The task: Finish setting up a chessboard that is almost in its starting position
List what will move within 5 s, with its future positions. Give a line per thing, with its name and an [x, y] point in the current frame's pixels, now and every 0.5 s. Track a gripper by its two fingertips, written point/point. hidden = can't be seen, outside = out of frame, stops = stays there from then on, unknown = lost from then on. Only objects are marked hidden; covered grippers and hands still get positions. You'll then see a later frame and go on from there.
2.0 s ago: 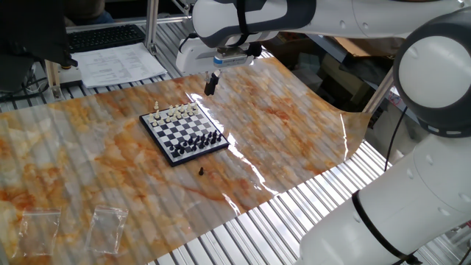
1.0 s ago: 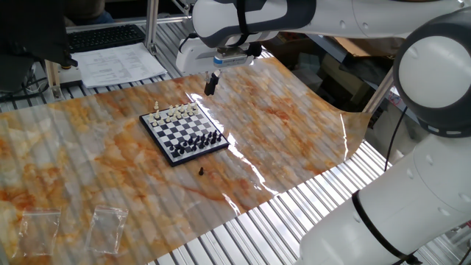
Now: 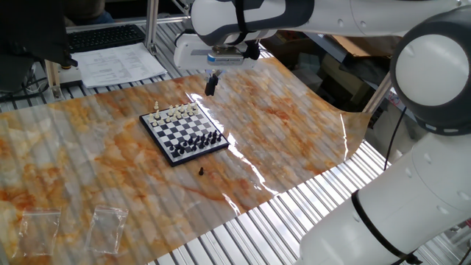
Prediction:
gripper: [209, 95]/[209, 95] [209, 96]/[209, 96] [207, 100]/[207, 100] [205, 103]/[205, 103] [203, 108]/[203, 108] stops

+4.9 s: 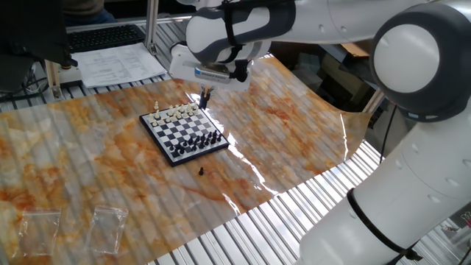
gripper: [202, 109]/[202, 109] [201, 109]/[201, 109] [199, 116]/[199, 116] [198, 130]/[198, 130] [199, 138]/[199, 138] [201, 145]/[201, 145] [201, 151]/[201, 151] [199, 159]/[199, 159] [201, 165]/[201, 165] stops

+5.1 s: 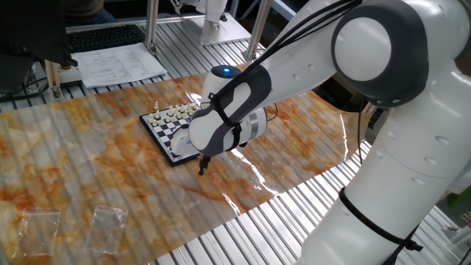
gripper: [203, 168]/[203, 168] [203, 168]/[203, 168] [203, 168]/[203, 168] [203, 168]/[203, 168] [215, 168]/[188, 172] [214, 168]/[188, 173] [214, 168]/[188, 172] [214, 168]/[188, 172] [214, 168]/[188, 172] [202, 170]/[202, 170] [203, 168]/[203, 168]

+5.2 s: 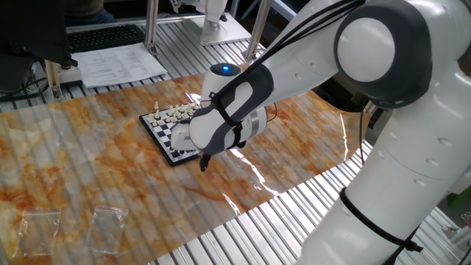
black chess piece: [203, 168] [203, 165] [202, 158] [199, 154] [195, 149] [192, 146] stops
gripper: [203, 167]/[203, 167] [203, 164]/[203, 164] [203, 157]/[203, 157] [201, 149]/[201, 149] [198, 146]/[198, 146] [192, 144]/[192, 144] stops

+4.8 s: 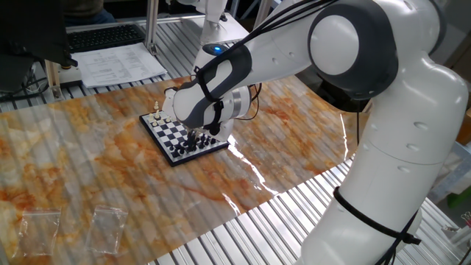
gripper: [189, 146]/[189, 146] [189, 146]/[189, 146] [190, 146]/[190, 146] [190, 147]/[190, 147] [190, 147]/[190, 147] [190, 147]/[190, 147] [190, 147]/[190, 147] [190, 147]/[190, 147] [190, 147]/[190, 147] [201, 151]/[177, 139] [202, 147]/[177, 136]

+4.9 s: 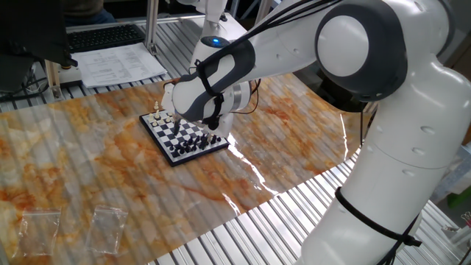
gripper: [201, 148]/[177, 136] [202, 143]/[176, 133] [202, 140]/[176, 132] [203, 134]/[176, 130] [203, 134]/[176, 130] [203, 134]/[176, 130] [190, 129]/[190, 129] [190, 129]/[190, 129] [186, 124]/[186, 124] [182, 115]/[182, 115] [174, 107]/[174, 107]

